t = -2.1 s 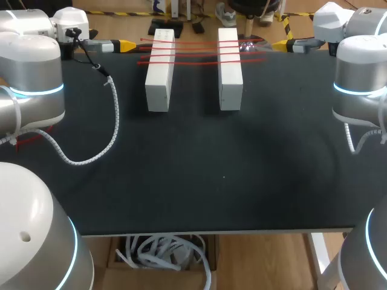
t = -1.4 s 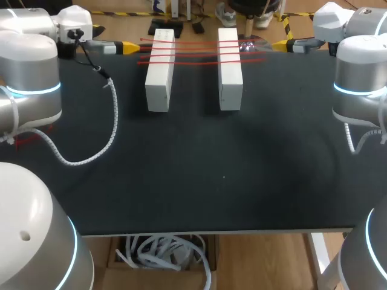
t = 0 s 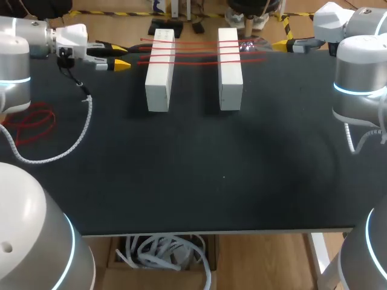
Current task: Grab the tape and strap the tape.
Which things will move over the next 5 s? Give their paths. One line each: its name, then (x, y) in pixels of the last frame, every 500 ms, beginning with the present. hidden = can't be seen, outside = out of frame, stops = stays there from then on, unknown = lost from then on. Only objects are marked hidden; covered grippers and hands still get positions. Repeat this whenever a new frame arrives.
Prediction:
red zip tie: (201, 63) (201, 63) (201, 63) (201, 63) (201, 63) (201, 63) (202, 62) (203, 57) (204, 45) (203, 40) (201, 41)
robot's left gripper: (123, 57) (127, 60) (131, 60) (133, 61) (134, 62) (136, 62) (136, 60) (137, 51) (134, 40) (131, 33) (130, 33)

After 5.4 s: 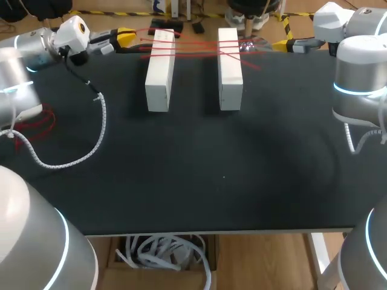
red zip tie: (200, 42) (209, 31) (212, 16) (214, 2) (210, 1) stops
robot's left gripper: (130, 33) (134, 25) (135, 14) outside outside stops
robot's right gripper: (293, 32) (293, 32) (293, 32) (293, 32) (293, 32) (293, 32) (294, 32) (300, 40) (289, 63) (278, 79) (273, 83)

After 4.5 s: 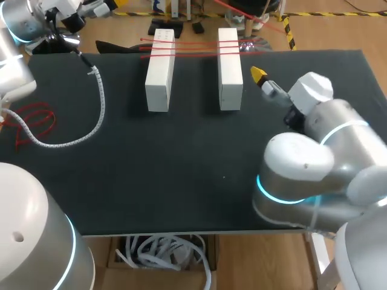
robot's right gripper: (278, 79) (273, 83) (271, 87) (266, 76) (273, 56) (272, 40) (274, 24) (274, 21) (274, 23) (272, 22) (270, 22)

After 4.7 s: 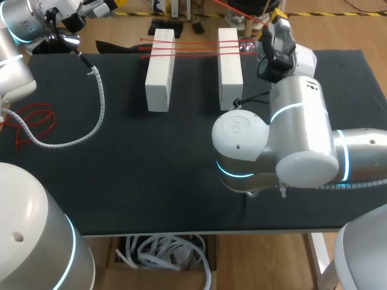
red zip tie: (210, 0) (211, 0) (211, 0) (212, 0) (226, 0) (237, 0) (242, 0) (248, 0) stops

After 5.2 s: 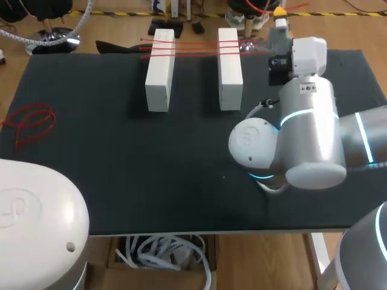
red zip tie: (247, 0) (249, 0) (236, 1) (226, 8) (224, 13) (225, 13) (217, 19) (209, 25) (201, 30) stops
robot's right gripper: (281, 14) (284, 11) (288, 11) (293, 4) (293, 3) (294, 2) (292, 2) outside outside outside outside

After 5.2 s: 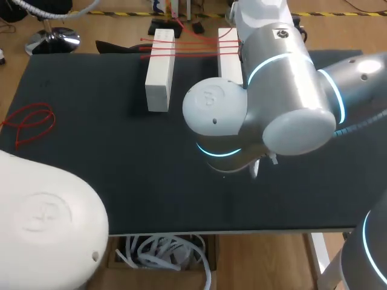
red zip tie: (203, 31) (203, 32) (202, 32) (201, 32) (203, 30) (204, 25) (198, 21) (196, 15) (201, 12) (207, 11) (206, 9)

